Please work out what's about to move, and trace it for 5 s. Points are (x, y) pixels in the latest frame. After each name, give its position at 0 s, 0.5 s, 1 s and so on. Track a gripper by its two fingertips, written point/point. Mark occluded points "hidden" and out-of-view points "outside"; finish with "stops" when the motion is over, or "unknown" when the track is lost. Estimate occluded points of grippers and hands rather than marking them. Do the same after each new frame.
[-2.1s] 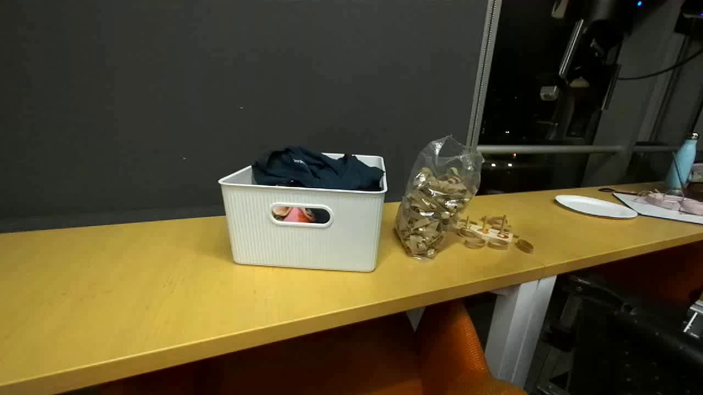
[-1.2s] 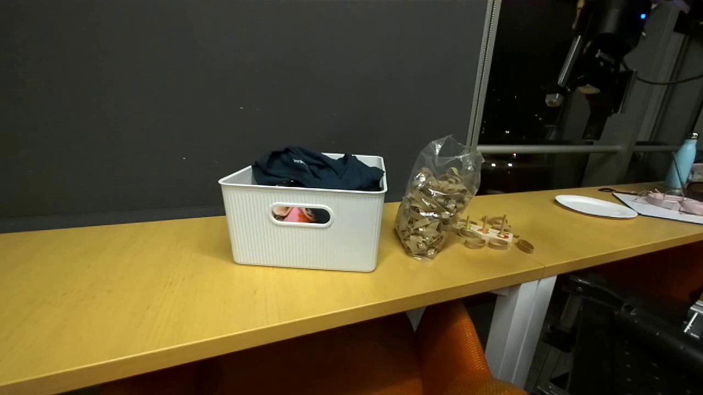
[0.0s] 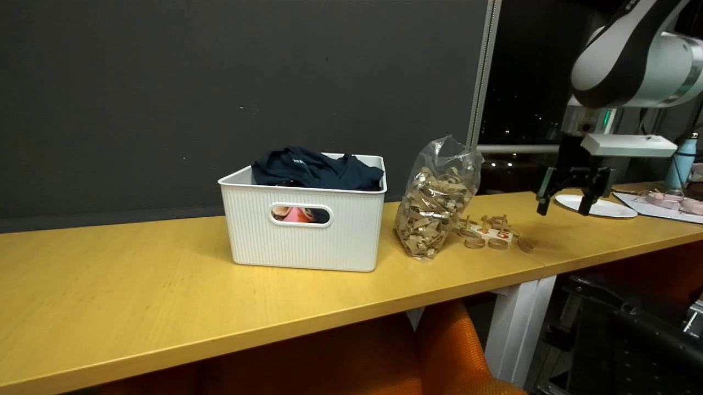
tan rubber band: (475, 242) (475, 242) (475, 242) (476, 243) (477, 243) (478, 244) (482, 242) (486, 241) (486, 224) (478, 184) (471, 144)
tan rubber band: (498, 244) (498, 244) (498, 244) (498, 244) (498, 244) (497, 244) (496, 243) (494, 243) (490, 227) (482, 188) (473, 148)
gripper: (583, 214)/(545, 215) (539, 225)/(502, 221) (532, 231)/(496, 227) (526, 233)/(491, 229) (514, 247)/(479, 243) (512, 251)/(477, 248) (509, 252)/(483, 249) (493, 247)/(488, 247) (501, 235)/(500, 235) (516, 185)/(515, 184) (485, 138)/(484, 138)

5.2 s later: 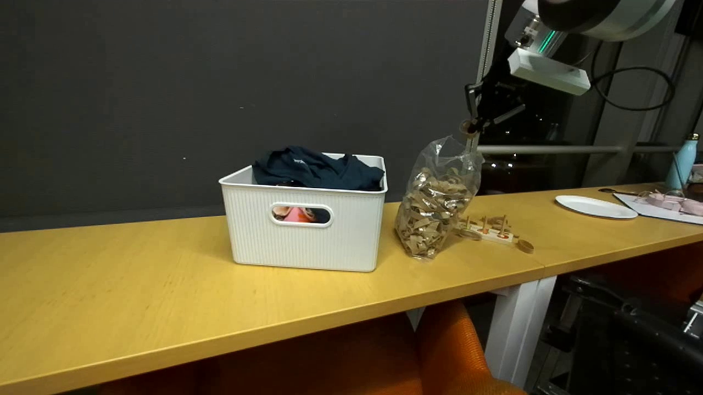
tan rubber band: (468, 128) (456, 134) (453, 175) stops
tan rubber band: (470, 133) (459, 138) (456, 178) stops
gripper: (472, 134)/(471, 133) (466, 135)/(456, 133) (477, 135)/(447, 128) (504, 133)/(469, 123) (558, 161)/(519, 151) (535, 191)/(500, 182) (517, 228)/(483, 220) (511, 233)/(482, 227) (499, 231)/(490, 229) (498, 226)/(497, 226) (510, 217)/(509, 217)

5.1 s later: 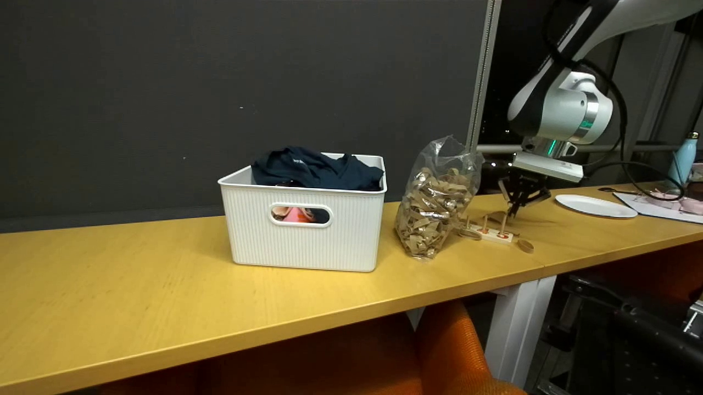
tan rubber band: (498, 217) (496, 219) (495, 219) (495, 219) (491, 219) (487, 218) (487, 214) (490, 202) (497, 176) (486, 140) (451, 132)
gripper: (512, 216)/(511, 216) (515, 213)/(514, 213) (509, 214)/(505, 213) (510, 220)/(490, 215) (499, 219)/(481, 215) (487, 221)/(484, 220) (486, 218)/(485, 218) (490, 205)/(489, 205) (505, 175)/(504, 175) (494, 132)/(493, 131) (455, 129)/(454, 128)

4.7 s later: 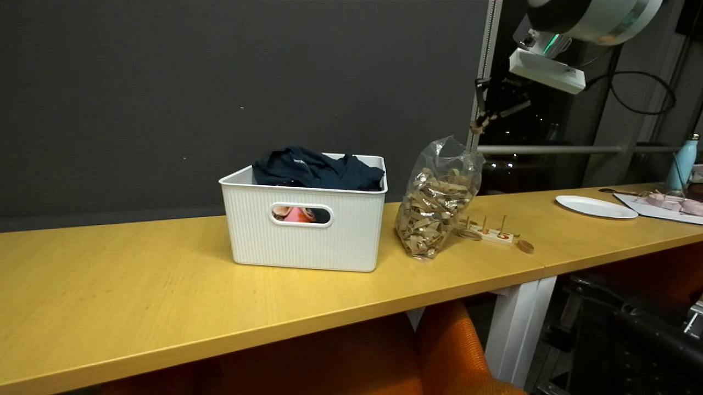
tan rubber band: (477, 128) (448, 135) (444, 144) (447, 151) (445, 161) (443, 171) stops
gripper: (480, 125)/(478, 124) (449, 132)/(447, 132) (448, 142)/(446, 142) (454, 147)/(452, 147) (465, 149)/(447, 145) (484, 131)/(446, 122) (512, 112)/(474, 102) (562, 140)/(521, 131) (568, 181)/(526, 173) (554, 212)/(514, 205) (547, 228)/(508, 223)

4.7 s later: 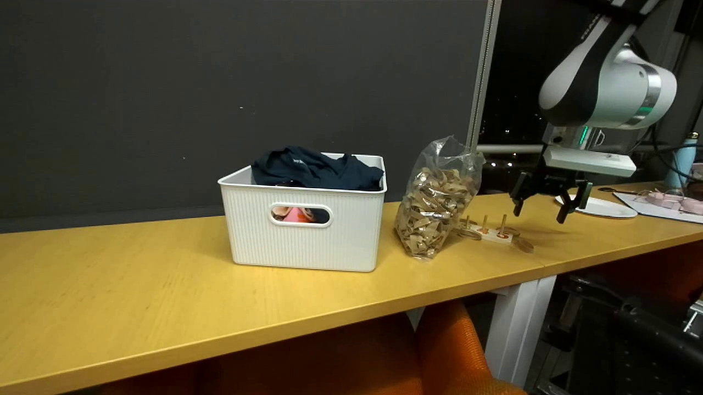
tan rubber band: (453, 176) (453, 176) (453, 176) (453, 176) (453, 176) (451, 175) (447, 175) (444, 177) (442, 176) stops
tan rubber band: (456, 180) (456, 180) (456, 180) (456, 180) (456, 180) (454, 179) (450, 180) (447, 181) (446, 181) stops
tan rubber band: (443, 176) (443, 176) (443, 176) (443, 176) (443, 176) (441, 175) (438, 175) (435, 177) (434, 176) stops
tan rubber band: (525, 246) (525, 246) (525, 247) (514, 245) (502, 242) (491, 233) (481, 229) (474, 233) stops
gripper: (558, 222)/(518, 216) (530, 235)/(492, 231) (522, 249)/(484, 245) (512, 249)/(489, 247) (498, 243)/(497, 243) (488, 228)/(487, 227) (474, 221)/(473, 221) (470, 231)/(470, 231) (481, 234)/(465, 233) (489, 235)/(455, 232) (488, 236)/(453, 232)

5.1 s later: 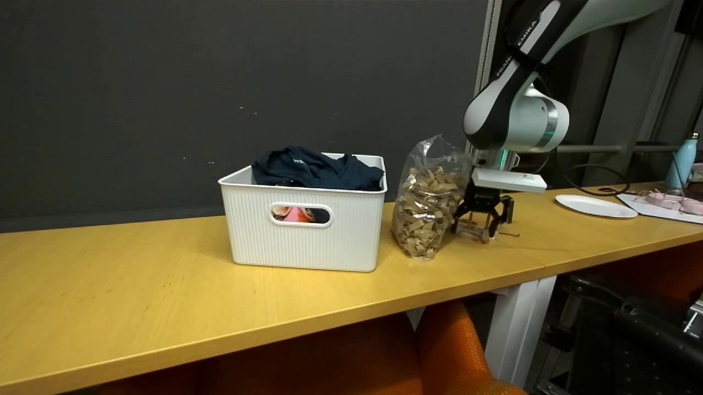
tan rubber band: (476, 235) (481, 236) (484, 237) (486, 238) (490, 239) (489, 239) (485, 238) (480, 238) (477, 238) stops
gripper: (489, 237)/(454, 233) (496, 237)/(460, 233) (496, 235)/(459, 232) (499, 240)/(462, 236) (506, 243)/(469, 237) (503, 242)/(466, 235) (497, 241)/(459, 234) (492, 240)/(454, 232) (485, 239)/(448, 231) stops

